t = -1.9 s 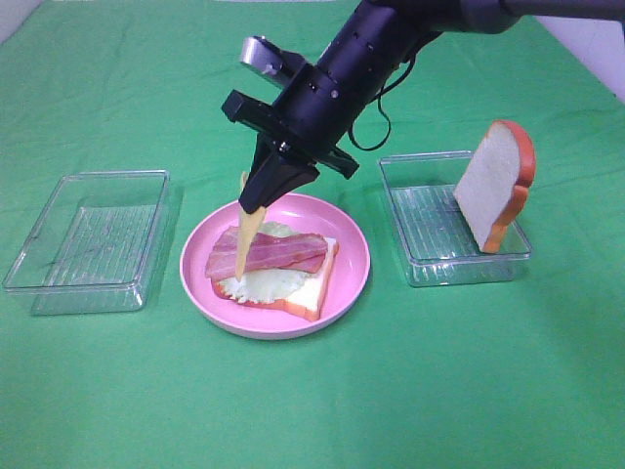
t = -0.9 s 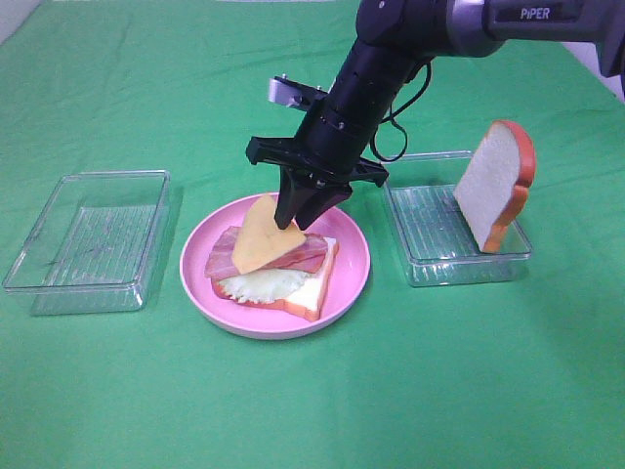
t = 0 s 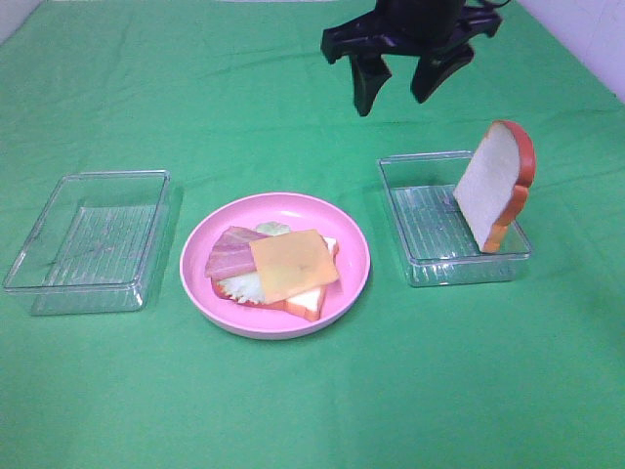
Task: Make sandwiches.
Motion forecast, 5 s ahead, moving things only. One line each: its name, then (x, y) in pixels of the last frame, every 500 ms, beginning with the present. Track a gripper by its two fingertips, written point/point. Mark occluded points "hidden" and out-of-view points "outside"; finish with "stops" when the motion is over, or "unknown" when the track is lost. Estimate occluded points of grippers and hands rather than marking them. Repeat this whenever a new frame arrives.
white bread slice: (495, 186) (495, 186) (495, 186) (495, 187) (499, 169) (422, 146) (305, 180) (241, 232) (249, 242) (265, 250) (269, 251)
black robot gripper: (362, 114)/(420, 101) (466, 88)/(538, 81) (476, 139)/(543, 139) (484, 165)/(532, 156) (498, 147)/(528, 136) (430, 122)/(454, 120) (320, 155)/(341, 159) (254, 209)/(275, 213) (265, 220)/(288, 225) (281, 230)/(320, 237) (338, 193)/(395, 190)

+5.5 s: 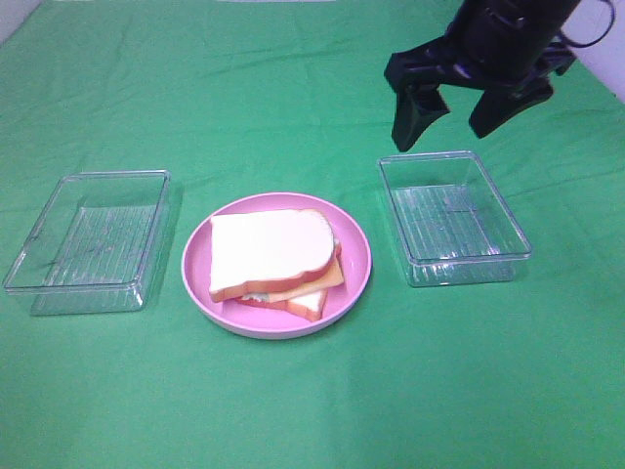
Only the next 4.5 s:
black robot gripper: (402, 150)/(478, 136) (504, 182)/(514, 191) outside outside outside outside outside outside outside outside

